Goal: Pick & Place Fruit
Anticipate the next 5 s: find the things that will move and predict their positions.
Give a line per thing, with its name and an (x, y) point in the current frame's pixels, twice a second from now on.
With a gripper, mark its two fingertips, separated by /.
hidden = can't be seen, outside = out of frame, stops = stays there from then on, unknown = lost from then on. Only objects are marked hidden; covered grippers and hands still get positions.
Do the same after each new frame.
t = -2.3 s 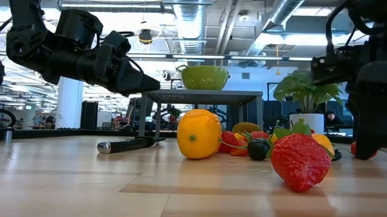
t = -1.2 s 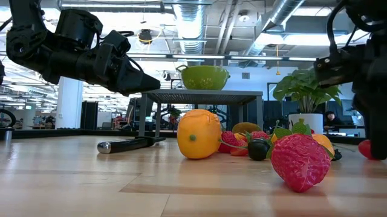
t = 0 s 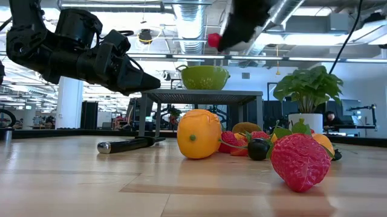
red cherry: (214, 40) (171, 112) (141, 136) stops
robot's right gripper: (220, 48)/(219, 51) (209, 53)/(209, 53) (236, 51)/(236, 51) (276, 67)/(276, 67) (302, 77)/(302, 77) (297, 94)/(297, 94) (298, 102)/(298, 104) (293, 128)/(293, 127) (290, 132)/(290, 131) (292, 133)/(292, 132) (294, 134)/(294, 134)

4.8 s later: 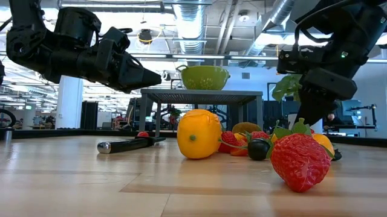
red-orange cherry: hidden (304, 127) (244, 64) (232, 61) (219, 58) (212, 57) hidden hidden hidden hidden hidden
robot's right gripper: (294, 134)/(294, 134) (289, 122)/(289, 122) (238, 53)/(238, 53) (214, 24)/(214, 24) (219, 30)/(219, 30) (213, 53)/(213, 53) (215, 63)/(215, 63) (214, 60)/(216, 62) (223, 19)/(225, 23) (247, 46)/(247, 48) (318, 100)/(317, 101)

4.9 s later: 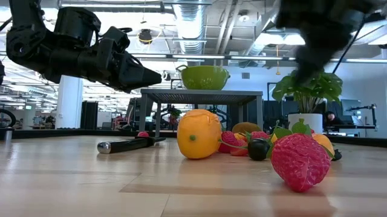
black cherry: hidden hidden hidden hidden hidden hidden (229, 42) (211, 32) (206, 48) hidden hidden
robot's right gripper: (297, 87)/(296, 89) (348, 125)/(346, 125) (345, 137)/(339, 134) (352, 157)/(345, 153) (348, 156)/(347, 155) (334, 145)/(334, 145) (258, 72)/(258, 72) (214, 38)/(214, 38) (212, 64)/(212, 64) (212, 68)/(213, 68) (208, 57)/(211, 57)

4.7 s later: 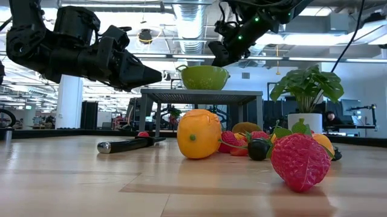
robot's right gripper: (211, 68)/(213, 68) (207, 37)/(210, 38) (249, 45)/(250, 47) (289, 67)/(287, 68) (305, 95)/(305, 94) (335, 86)/(336, 86) (312, 70)/(313, 72) (293, 91)/(294, 93) (289, 113)/(292, 114) (279, 123)/(285, 123) (280, 126)/(282, 126)

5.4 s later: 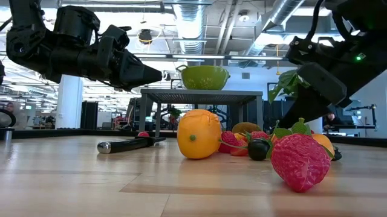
red-orange cherry: hidden (279, 142) (279, 142) (279, 142) (279, 142) (279, 142) (240, 93) (209, 55) (203, 51) (210, 63) hidden
robot's right gripper: (281, 127)/(281, 127) (284, 133)/(286, 133) (281, 132)/(283, 132) (272, 129)/(274, 129) (272, 129)/(273, 129) (272, 129)/(273, 129) (243, 94)/(243, 94) (201, 40)/(201, 40) (202, 43)/(202, 43) (208, 56)/(208, 56) (206, 55)/(209, 56)

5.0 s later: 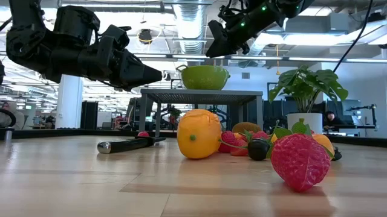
black cherry: hidden hidden hidden hidden hidden hidden hidden hidden (273, 112) (231, 67) (213, 51)
robot's right gripper: (206, 55)/(209, 56) (215, 54)/(217, 55) (265, 101)/(266, 101) (292, 125)/(292, 124) (285, 134)/(285, 133) (287, 142)/(287, 140) (291, 144)/(291, 144) (292, 144)/(292, 144) (261, 113)/(261, 113) (214, 55)/(214, 55) (208, 49)/(208, 49)

